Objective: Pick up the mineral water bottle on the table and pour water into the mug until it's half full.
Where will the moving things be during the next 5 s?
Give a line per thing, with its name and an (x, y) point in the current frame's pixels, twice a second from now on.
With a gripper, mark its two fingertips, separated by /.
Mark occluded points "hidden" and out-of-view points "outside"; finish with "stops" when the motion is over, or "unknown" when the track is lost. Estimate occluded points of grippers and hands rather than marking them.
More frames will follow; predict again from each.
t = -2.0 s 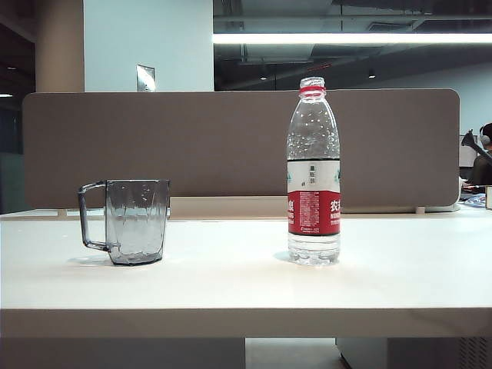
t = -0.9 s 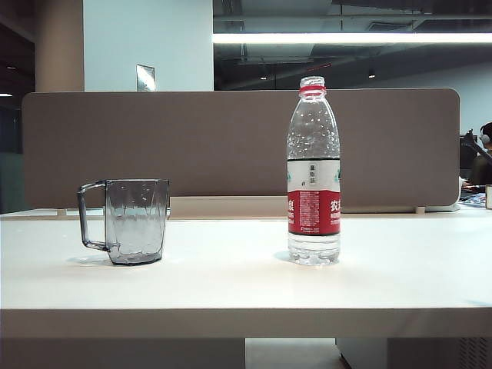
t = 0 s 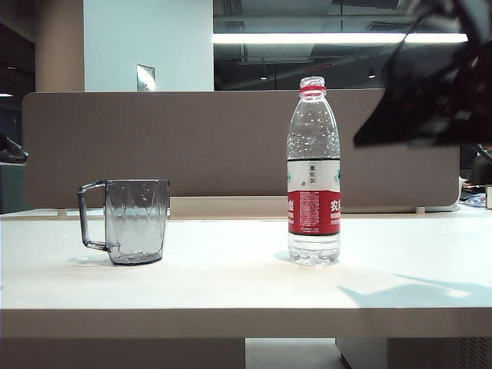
clear water bottle with red and white label: (314, 174) (314, 174) (313, 174) (310, 174) (307, 174) (295, 157) (278, 134) (249, 138) (246, 158) (247, 156) (228, 135)
robot's right gripper: (354, 138)/(407, 139) (317, 189)/(367, 192) (287, 185)/(335, 189) (271, 196)/(317, 201) (282, 203)/(311, 206) (280, 195)/(305, 188) (272, 165)/(290, 151) (251, 165)/(265, 147) (261, 187)/(268, 165) (267, 182)/(269, 157) (249, 161)/(252, 136)

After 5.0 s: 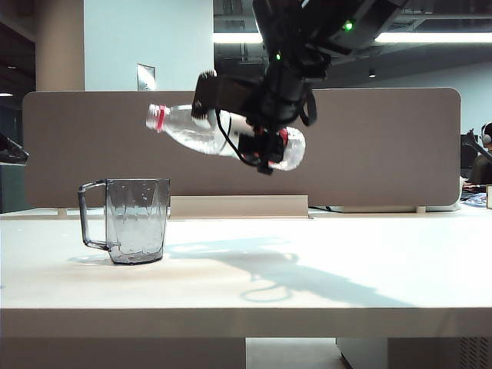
clear water bottle with red and white label: (227, 134) (223, 138) (220, 140) (221, 138) (233, 138) (235, 139) (236, 140) (233, 134) (226, 124) (224, 117) (235, 132)
robot's right gripper: (248, 159)/(251, 134) (244, 161)/(244, 136) (243, 164)/(241, 138) (244, 156)/(241, 130) (254, 156)/(251, 131) (259, 157)/(255, 131) (259, 156)/(253, 131) (257, 150)/(252, 124) (247, 150)/(250, 125) (226, 144)/(248, 132) (221, 162)/(249, 161)

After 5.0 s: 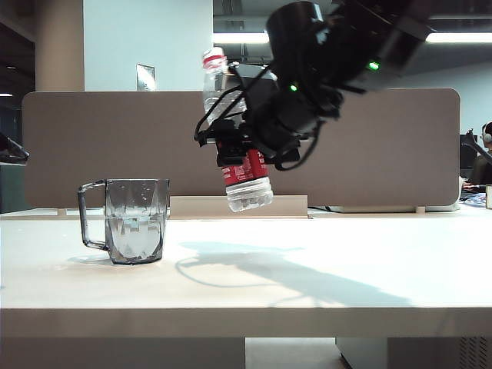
clear water bottle with red and white label: (234, 131) (278, 135) (305, 150) (313, 173) stops
robot's right gripper: (221, 162)/(248, 161) (254, 160)/(283, 163) (292, 177)/(322, 180) (291, 202)/(321, 204) (278, 201)/(328, 206) (305, 184)/(361, 189) (396, 169)/(401, 169) (433, 205)/(433, 205) (447, 212)/(447, 212) (466, 243)/(466, 243) outside

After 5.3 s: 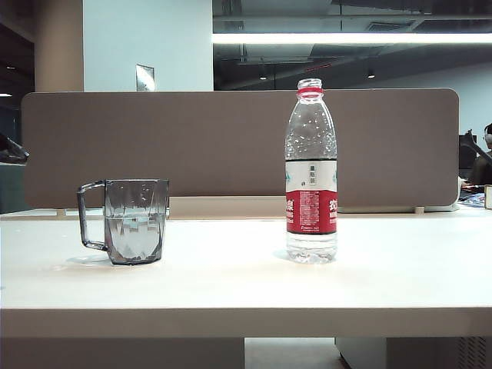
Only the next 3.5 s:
robot's left gripper: (23, 159)/(23, 159) (23, 159)/(23, 159) (23, 159)/(23, 159) (23, 159)/(23, 159) outside outside outside outside

